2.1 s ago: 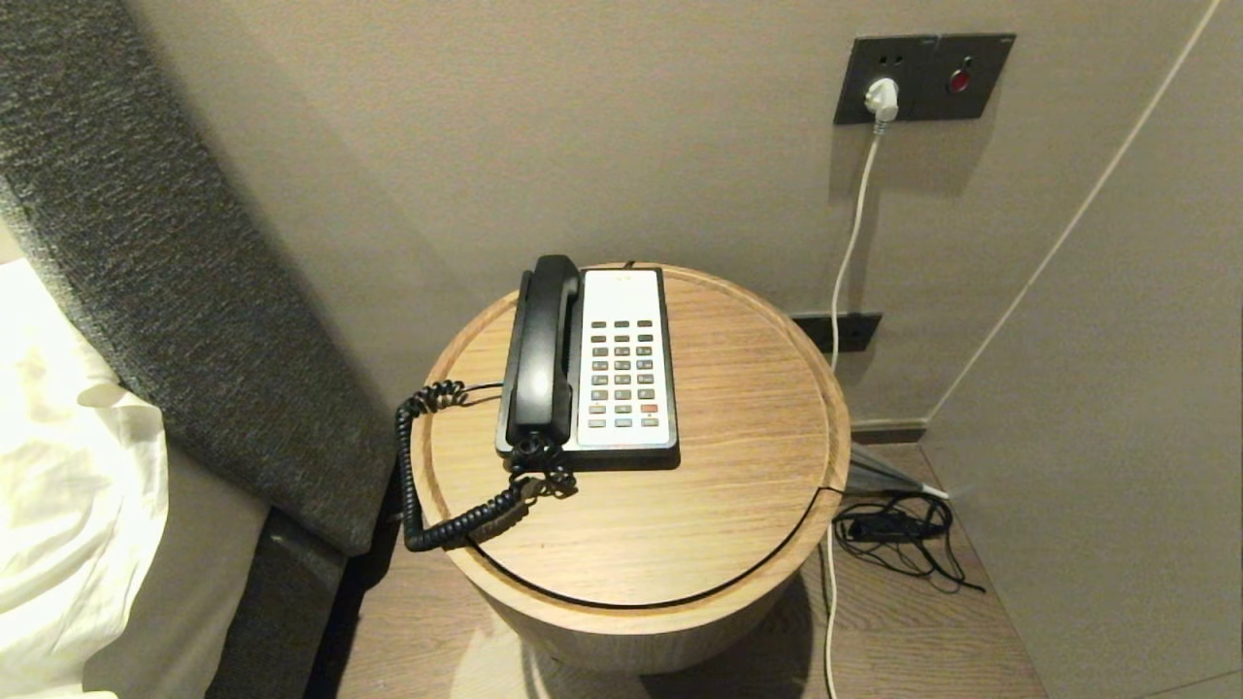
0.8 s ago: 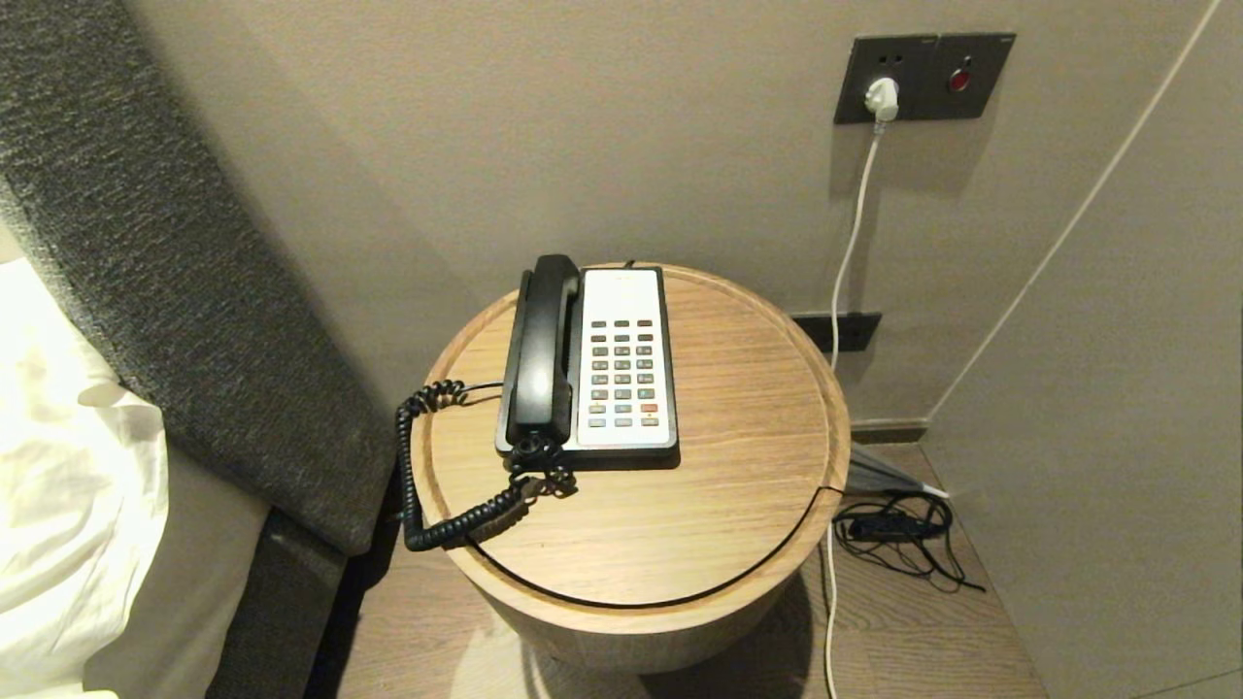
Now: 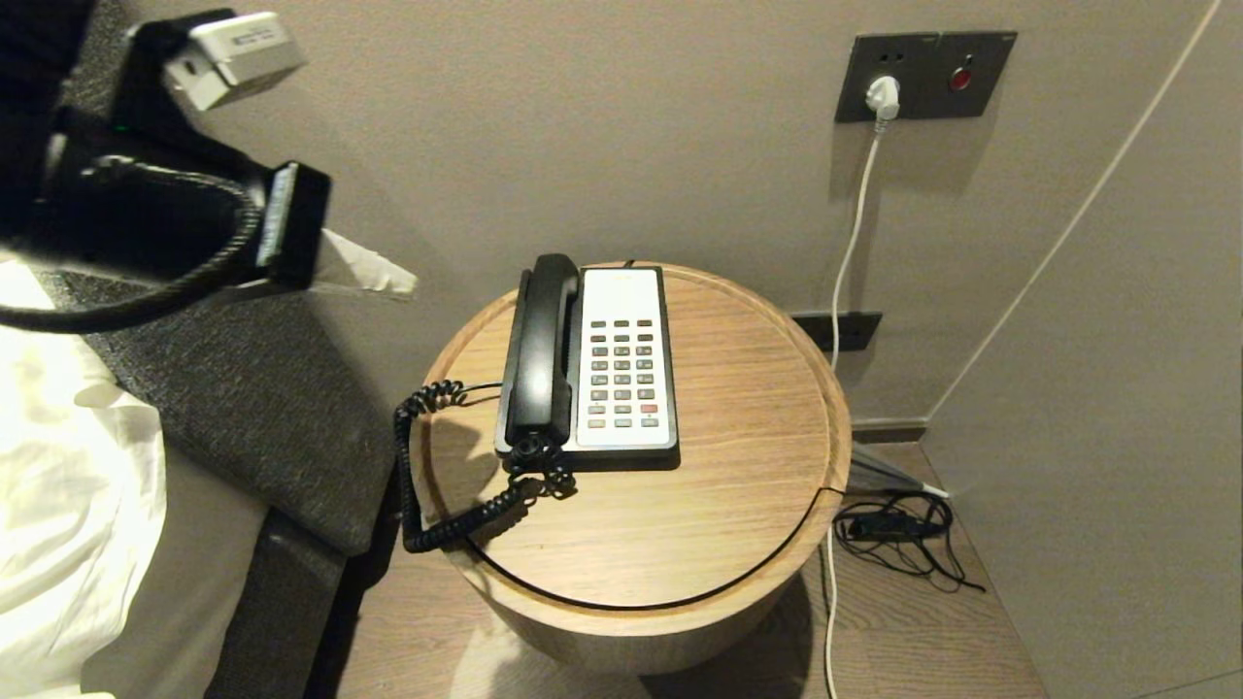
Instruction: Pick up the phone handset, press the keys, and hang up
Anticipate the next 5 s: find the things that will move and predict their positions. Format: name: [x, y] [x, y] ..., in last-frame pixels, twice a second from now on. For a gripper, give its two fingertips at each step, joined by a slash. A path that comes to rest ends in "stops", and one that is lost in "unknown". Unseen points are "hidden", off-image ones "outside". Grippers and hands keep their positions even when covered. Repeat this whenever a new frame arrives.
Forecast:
black phone handset: [540, 353] [540, 353] [540, 353] [540, 353] [540, 353] [540, 353] [539, 353] [535, 351] [531, 350] [512, 340] [423, 328]
robot's left gripper: [408, 285]/[411, 285] [472, 308]/[476, 309] [494, 313]/[498, 314] [499, 323]/[562, 327] [485, 321]/[579, 333] [483, 329]/[585, 341] [478, 333]/[582, 343] [483, 334]/[588, 344] [503, 337]/[569, 343] [516, 336]/[557, 339] [445, 285]/[495, 286]

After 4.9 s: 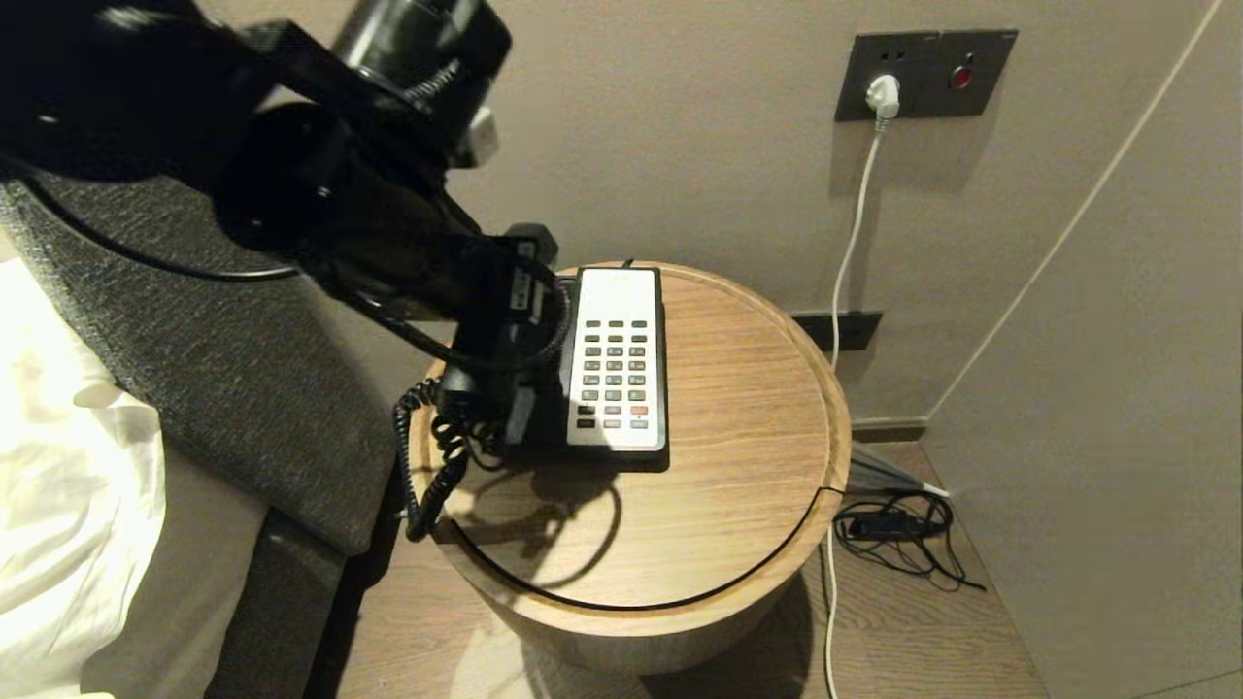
black phone handset: [497, 332] [217, 317] [28, 357] [23, 352] [23, 392] [23, 415] [27, 433] [30, 459] [33, 482] [35, 500] [35, 508]
robot's left gripper: [481, 304]/[527, 306] [222, 281]/[285, 278] outside outside outside outside/[2, 495] outside/[14, 511] outside/[22, 536] outside/[33, 556] outside/[37, 568] outside/[37, 575]
robot's right gripper: outside outside outside outside [854, 349]/[856, 349] [736, 327]/[739, 327] [677, 321]/[680, 321] [662, 382]/[664, 382] [646, 426]/[648, 426] [640, 415]/[642, 415] [638, 410]/[640, 410]

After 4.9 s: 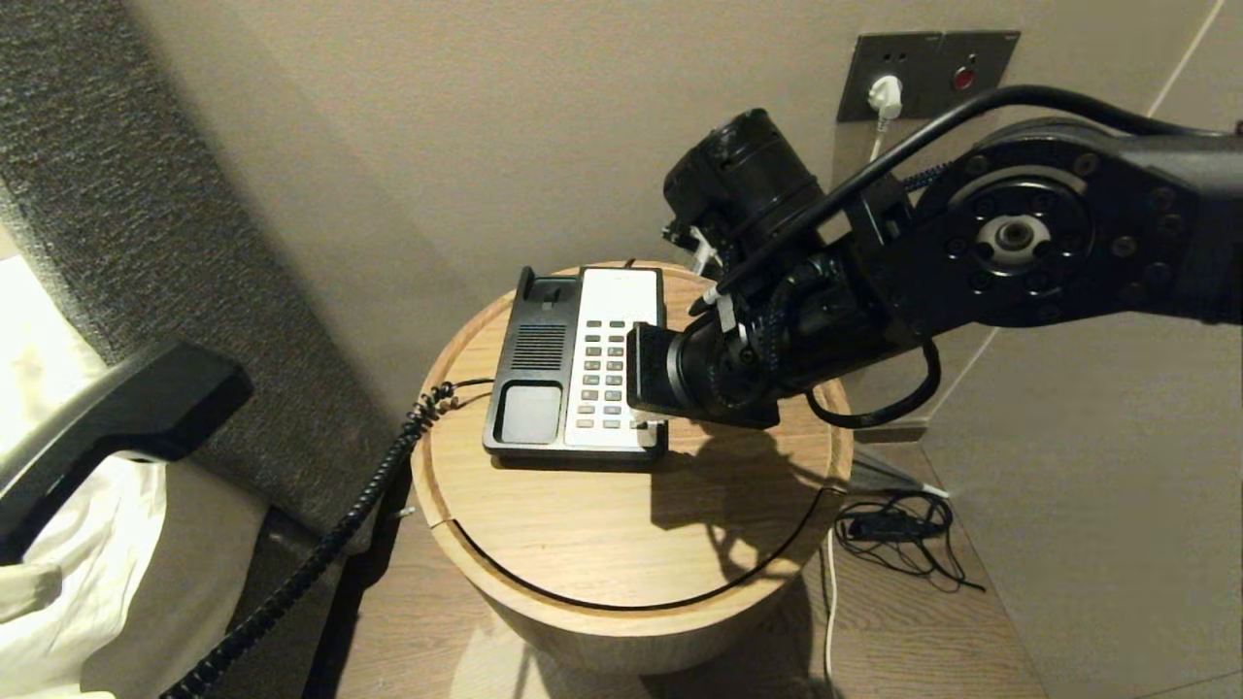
black phone handset: [35, 507] [37, 518] [40, 528] [43, 537] [48, 545] [60, 552] [82, 557] [115, 552] [259, 478] [423, 377] [514, 325]
robot's left gripper: outside/[36, 573] outside/[40, 584] [2, 582]/[46, 591] [5, 588]/[50, 598] [7, 588]/[52, 598] [59, 586]/[106, 595] [82, 559]/[132, 562] [96, 558]/[146, 561] [264, 439]/[309, 444] [421, 341]/[468, 344] [500, 305]/[544, 308]
robot's right gripper: [638, 409]/[641, 409] [631, 414]/[634, 414] [634, 413]/[637, 414] [642, 411]/[644, 411] [635, 369]/[637, 370] [814, 368]/[816, 368] [1179, 263]/[1182, 266] outside outside outside outside

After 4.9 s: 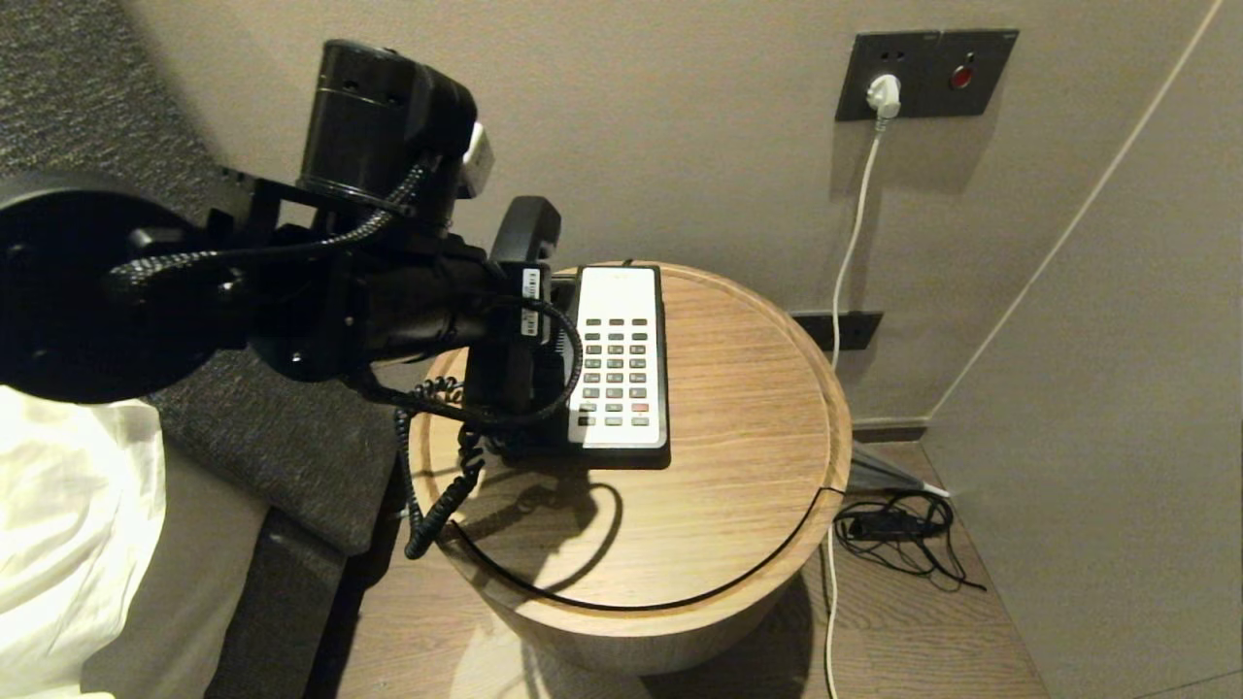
black phone handset: [511, 322] [522, 332] [533, 342] [536, 346] [534, 348] [531, 349] [531, 346] [533, 342] [536, 342] [539, 347] [542, 351]
robot's left gripper: [489, 295]/[534, 297] [510, 320]/[552, 324] [523, 324]/[564, 326] [521, 335]/[561, 337] [521, 341]/[561, 342] [517, 340]/[556, 342] [525, 320]/[566, 321] [506, 328]/[548, 329] [520, 314]/[562, 314] [524, 334]/[565, 335] [527, 341]/[567, 341]
robot's right gripper: outside outside outside outside outside outside [1239, 486]/[1240, 488] [1234, 483]/[1235, 486] [1230, 492]/[1231, 494] [1222, 502]/[1223, 504] [1215, 509]/[1216, 511]

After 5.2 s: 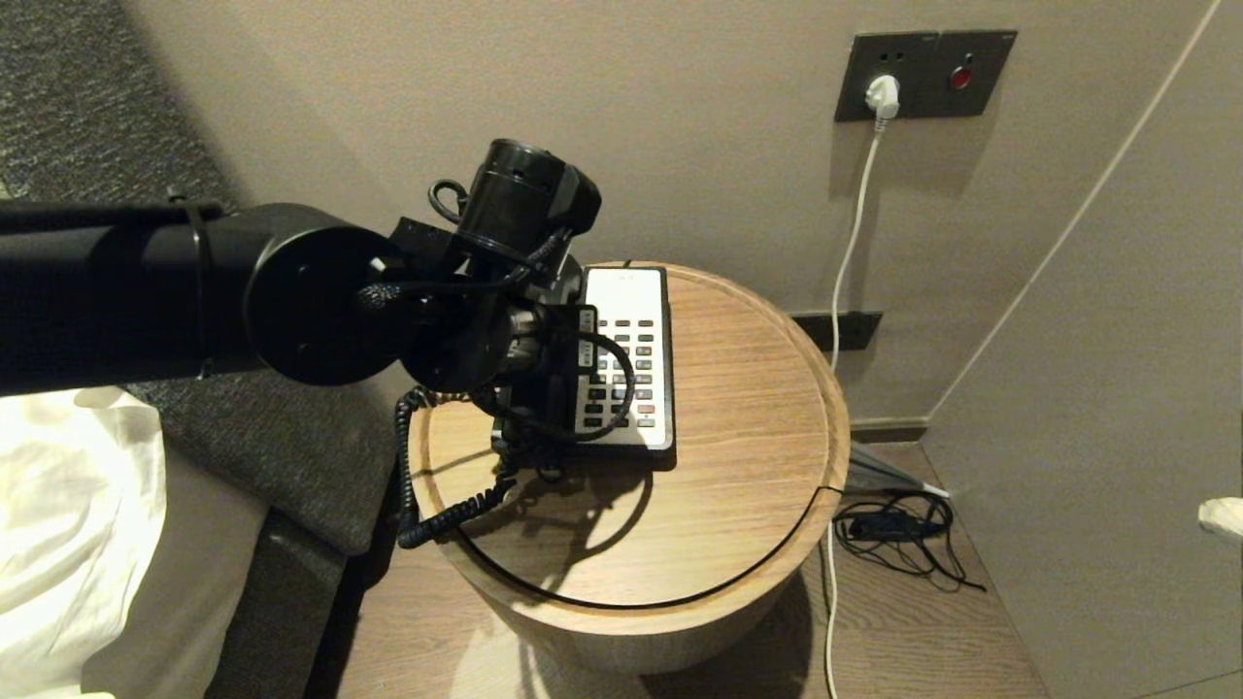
robot's left gripper: [519, 340]/[577, 340] [497, 330]/[587, 329] [452, 345]/[505, 344] [342, 449]/[347, 449] [225, 546]/[229, 546] [206, 576]/[211, 576] [209, 591]/[214, 590] [213, 598]/[218, 598] [216, 602]/[221, 602] [217, 608]/[222, 607] [218, 613]/[223, 613]
robot's right gripper: [1212, 511]/[1213, 513] [1199, 507]/[1200, 509] [1185, 547]/[1187, 548] outside [982, 288]/[985, 289] [695, 412]/[698, 412] [668, 417]/[670, 418] [652, 408]/[655, 408] stops

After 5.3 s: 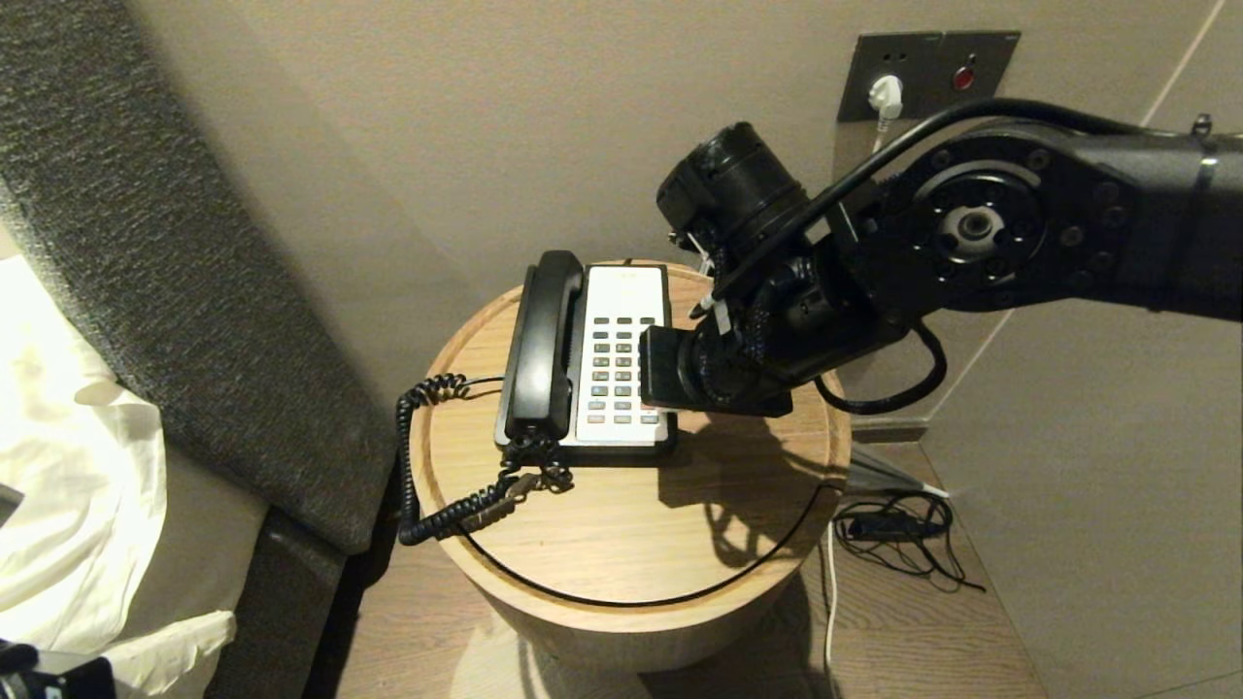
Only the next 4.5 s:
robot's left gripper: [218, 618]/[223, 618] [220, 624]/[225, 624] [223, 627]/[228, 627] [224, 629]/[229, 629] [226, 635]/[231, 635] [227, 636]/[232, 636] [228, 638]/[233, 638] stops

